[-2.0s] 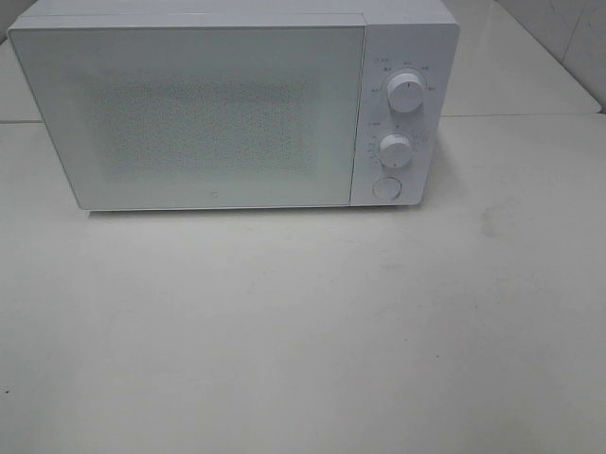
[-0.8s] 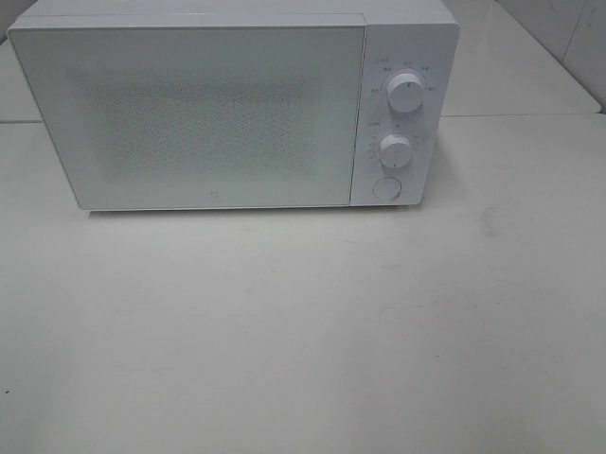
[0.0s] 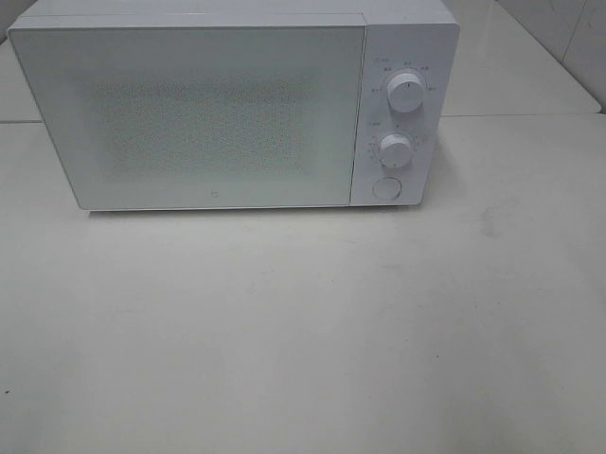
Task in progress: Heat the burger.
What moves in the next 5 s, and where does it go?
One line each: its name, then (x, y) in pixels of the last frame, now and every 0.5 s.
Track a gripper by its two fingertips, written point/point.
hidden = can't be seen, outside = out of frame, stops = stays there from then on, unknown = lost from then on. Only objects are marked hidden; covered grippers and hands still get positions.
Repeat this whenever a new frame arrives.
black robot gripper: outside outside (573, 82)/(581, 78) (517, 113)/(525, 108) (466, 156)/(473, 152) (422, 189)/(430, 187) (410, 197)/(416, 194) (416, 203)/(420, 199) (420, 218)/(422, 212) (415, 223)/(416, 217) (400, 212)/(401, 206)

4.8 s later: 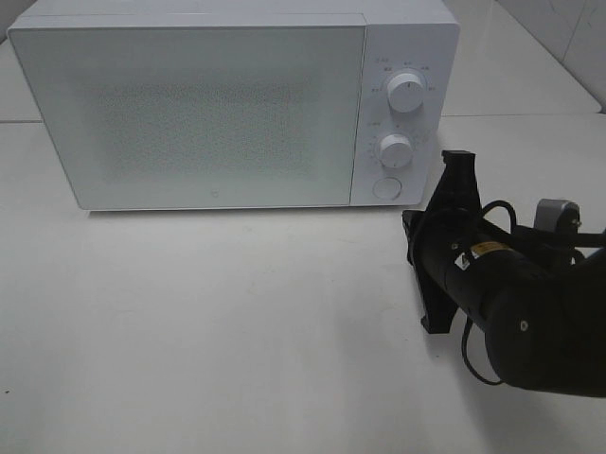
white microwave door: (199, 116) (199, 116) (199, 116) (199, 116) (199, 116) (193, 133) (172, 169) (143, 195) (114, 222) stops
black robot gripper: (406, 219)/(407, 214) (390, 201)/(391, 196) (383, 193)/(384, 187) (382, 191)/(383, 185) (382, 189)/(383, 184) (380, 188)/(381, 182) (381, 188)/(382, 183) (385, 191)/(386, 185) (388, 193)/(389, 187) (382, 212)/(387, 207) (375, 231)/(385, 226)

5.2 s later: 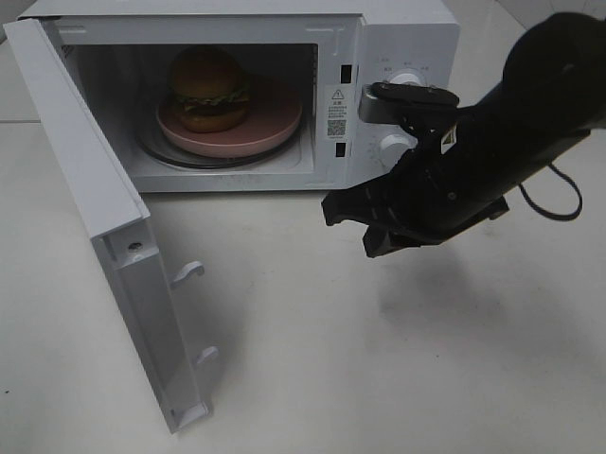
black robot gripper: (372, 238)/(384, 234) (388, 232)/(396, 213) (394, 237)/(385, 184) (402, 237)/(381, 137) (365, 209)/(339, 109) (307, 194)/(292, 99) (275, 192)/(264, 104) (249, 183)/(245, 106) (232, 168)/(237, 106) (230, 161)/(235, 118) (237, 154)/(239, 138)

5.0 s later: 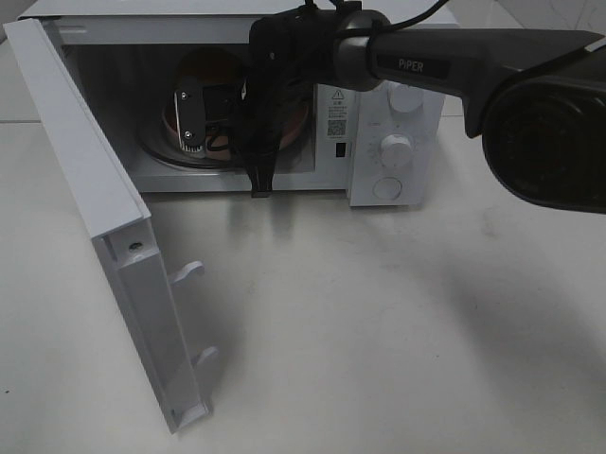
pink plate: (235, 117) (224, 121) (223, 125) (221, 129) (224, 132) (229, 135) (234, 138) (269, 156) (307, 174) (345, 195) (378, 215)
burger: (212, 91) (200, 96) (197, 99) (194, 102) (195, 106) (198, 111) (201, 116) (235, 131) (272, 144) (310, 160) (346, 176)
black robot gripper: (237, 154)/(239, 138) (233, 158)/(235, 143) (235, 164)/(238, 148) (236, 169)/(242, 153) (248, 175)/(253, 159) (262, 181)/(266, 165) (276, 187)/(279, 170) (318, 206)/(323, 188) (362, 226)/(367, 207) (404, 252)/(409, 233) (438, 285)/(442, 265)

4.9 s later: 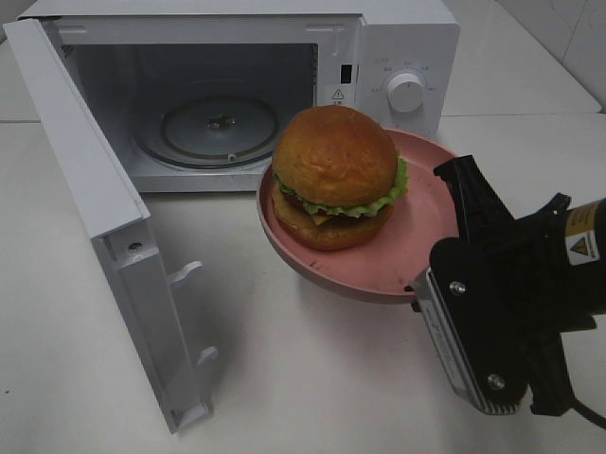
pink plate: (369, 215) (413, 216) (468, 213) (536, 205) (604, 194) (604, 180) hidden hidden hidden hidden hidden
burger: (337, 178) (383, 170) (437, 163) (508, 153) (592, 140) hidden hidden hidden hidden hidden hidden
black robot gripper: (431, 279)/(437, 259) (468, 308)/(464, 289) (518, 310)/(511, 289) (560, 292)/(558, 270) (604, 260)/(604, 239) outside outside (604, 307)/(604, 288) (604, 319)/(604, 302) (604, 330)/(604, 315) (601, 336)/(604, 323)

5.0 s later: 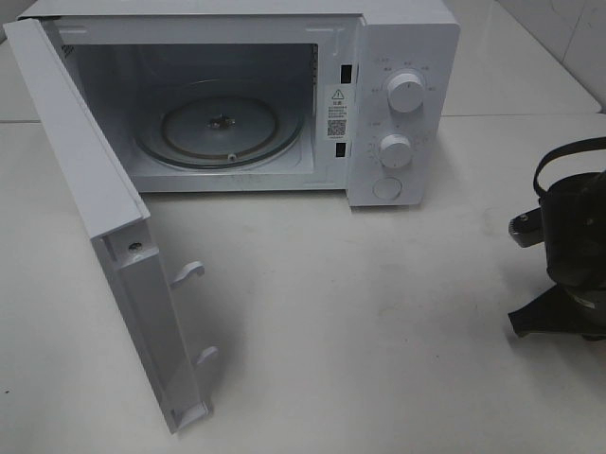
black robot gripper: (601, 336)/(604, 323) (582, 322)/(604, 308) (545, 305)/(570, 290) (571, 291)/(593, 277) outside outside outside outside outside outside outside

